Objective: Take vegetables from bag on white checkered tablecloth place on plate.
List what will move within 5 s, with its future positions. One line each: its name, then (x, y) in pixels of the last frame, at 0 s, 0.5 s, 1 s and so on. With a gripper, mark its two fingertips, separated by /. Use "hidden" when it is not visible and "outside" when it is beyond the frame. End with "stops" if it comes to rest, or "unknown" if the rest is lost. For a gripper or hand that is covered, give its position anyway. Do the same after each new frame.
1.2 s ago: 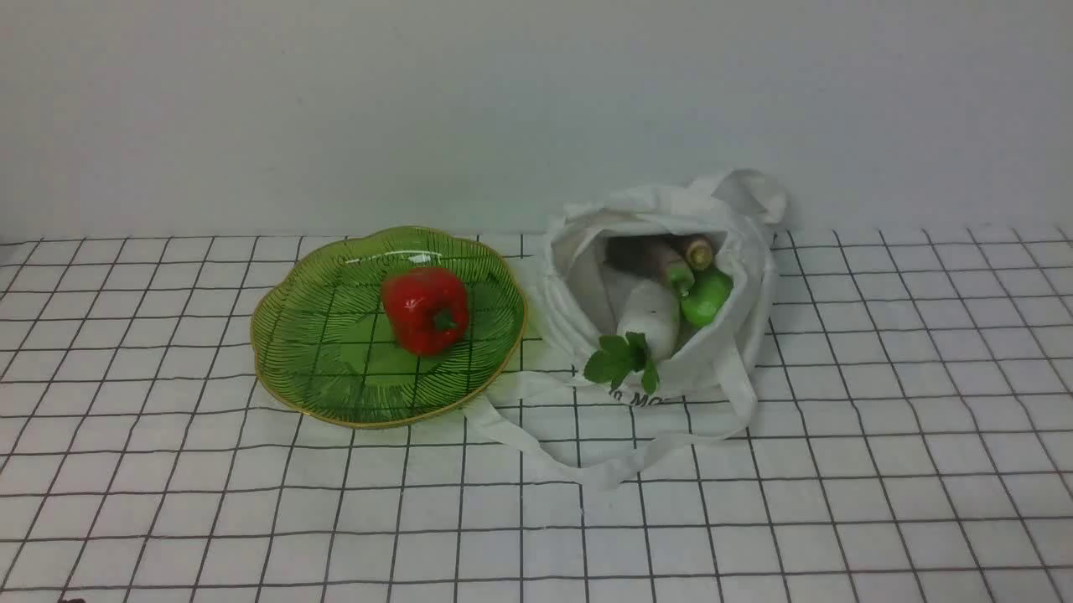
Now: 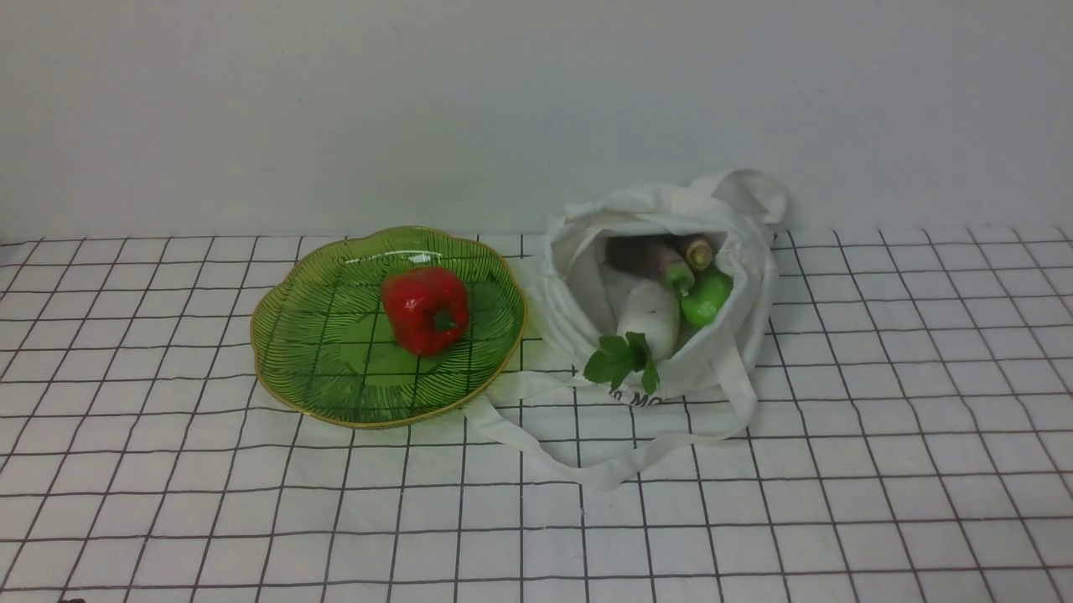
purple eggplant with green stem: (646, 258) (646, 258) (646, 258) (646, 258) (646, 258) (647, 259) (648, 254) (575, 226) (484, 192) (396, 284) (349, 359)
robot's right gripper: outside outside outside (731, 298)/(752, 294) (651, 265)/(698, 252) (656, 284)/(702, 273) (664, 295)/(689, 289) (645, 316)/(674, 308) (548, 226)/(576, 220) (439, 312)/(484, 302) (450, 274)/(520, 238)

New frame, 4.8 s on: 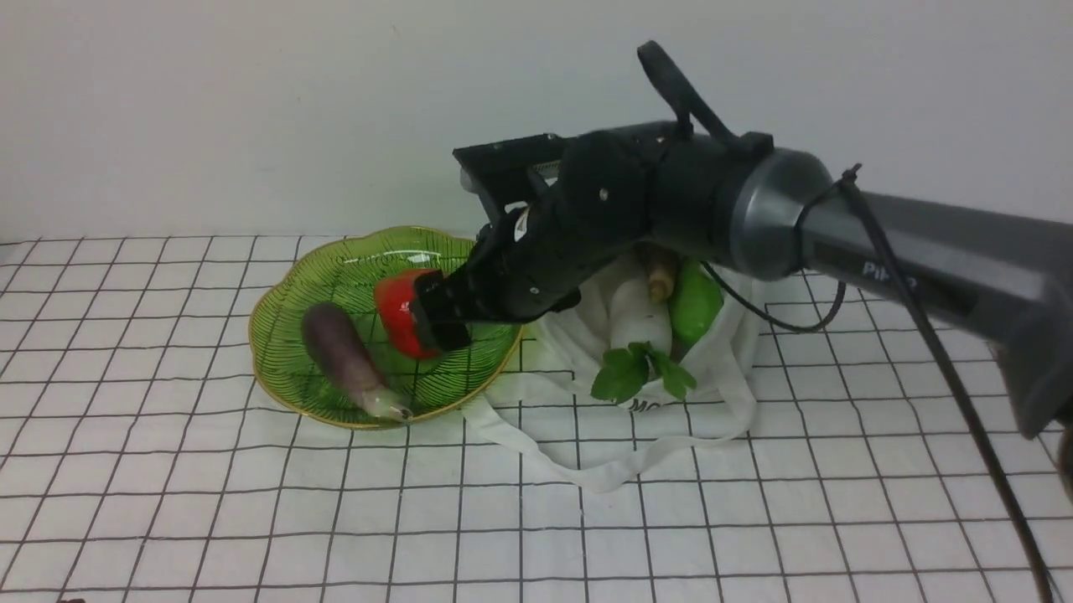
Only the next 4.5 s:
robot's right gripper: (424, 336)/(499, 310) (516, 107)/(533, 98) (999, 77)/(999, 77) (1007, 407)/(1007, 407) (977, 479)/(977, 479) (1059, 481)/(1059, 481) outside outside stops

